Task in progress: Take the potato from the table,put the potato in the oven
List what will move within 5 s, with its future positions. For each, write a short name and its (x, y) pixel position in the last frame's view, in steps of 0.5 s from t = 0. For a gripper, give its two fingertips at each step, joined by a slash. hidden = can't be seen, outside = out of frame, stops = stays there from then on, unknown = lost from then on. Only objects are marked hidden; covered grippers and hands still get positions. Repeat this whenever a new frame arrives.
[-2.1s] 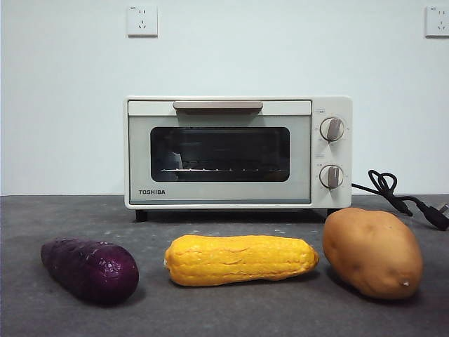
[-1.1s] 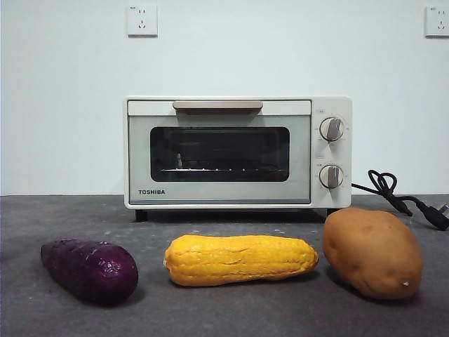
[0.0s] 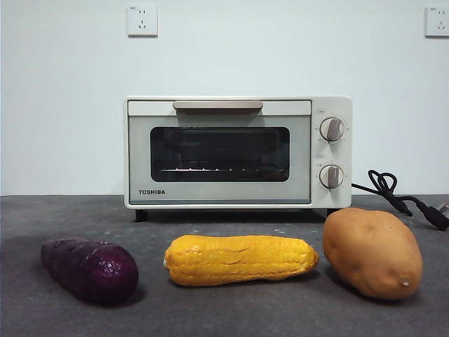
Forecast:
oven door with glass window: (220, 152) (220, 152) (220, 152) (220, 152) (220, 152) (220, 152) (220, 152) (219, 170) (218, 190) (218, 209) (218, 211)
left gripper: outside outside outside (183, 51)/(186, 48) (191, 78)/(193, 75) (197, 98)/(200, 95) (201, 102)/(204, 100) (210, 141)/(215, 139) outside outside outside
right gripper: outside outside outside outside outside outside outside outside outside (398, 49)/(448, 63) (366, 139)/(441, 159)

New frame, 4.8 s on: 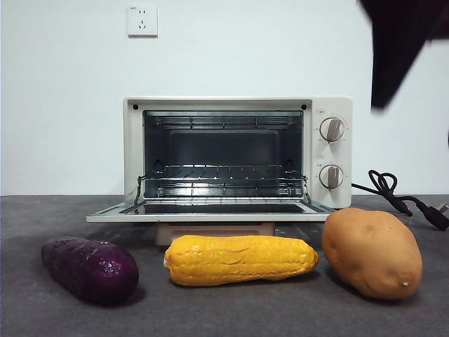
brown potato: (373, 253) (373, 253) (374, 250) (315, 158) (258, 140) (259, 149) (253, 153) (236, 155) stops
left gripper: outside outside outside outside outside outside outside outside (93, 29)/(96, 27) (89, 137)/(92, 134) (97, 214)/(101, 211)
right gripper: (377, 110)/(448, 127) (347, 190)/(428, 212) (340, 241)/(408, 239) (290, 145)/(346, 156) (240, 127)/(280, 147) (244, 139)/(276, 161) (238, 130)/(280, 164) (243, 107)/(290, 142) (264, 85)/(324, 127) outside outside

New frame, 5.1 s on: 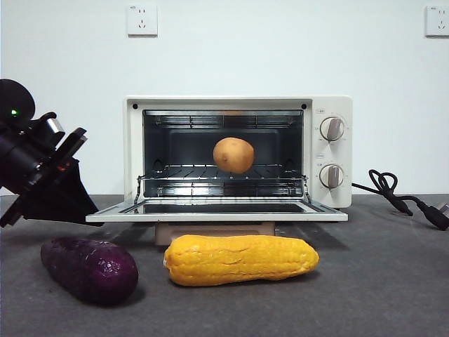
oven door with glass window: (218, 211) (219, 200) (219, 165) (220, 152) stops
left gripper: (100, 225)/(103, 223) (117, 226)/(121, 223) (133, 165)/(136, 162) (141, 82)/(143, 79) outside outside outside outside outside outside outside

